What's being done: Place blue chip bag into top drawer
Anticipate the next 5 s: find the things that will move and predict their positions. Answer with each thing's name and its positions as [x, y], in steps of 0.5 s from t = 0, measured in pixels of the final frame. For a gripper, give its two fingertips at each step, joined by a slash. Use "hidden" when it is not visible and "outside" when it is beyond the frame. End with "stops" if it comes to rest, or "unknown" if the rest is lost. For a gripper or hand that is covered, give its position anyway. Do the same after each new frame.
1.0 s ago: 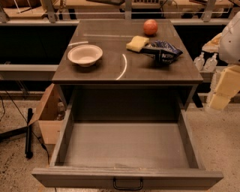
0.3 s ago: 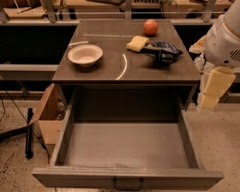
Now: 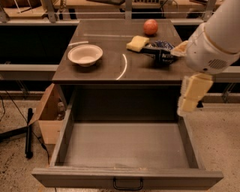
robot gripper with yellow fingers: [182, 114]/[172, 52] [168, 106]/[165, 44] [167, 98]/[177, 37] [168, 83]/[191, 22] [166, 77]/[195, 16] [162, 72]/[191, 14] [154, 63]/[184, 9] [159, 60]/[191, 11] [162, 59]/[194, 14] [164, 57]/[183, 29] [166, 52]/[171, 43]

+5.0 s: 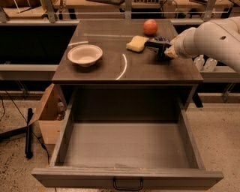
blue chip bag: [162, 48] [160, 50] [159, 57] [161, 72] [163, 87] [158, 109] [159, 117] [159, 126] [158, 148] stops
robot gripper with yellow fingers: [166, 52]/[171, 43] [166, 53]/[170, 46] [167, 55]/[171, 48] [171, 71]/[174, 64] [174, 87]/[178, 80] [172, 103]/[176, 95] [168, 112]/[171, 105] [165, 117]/[168, 107] [162, 124]/[165, 105] [172, 117]/[183, 78] [191, 84]/[209, 58]

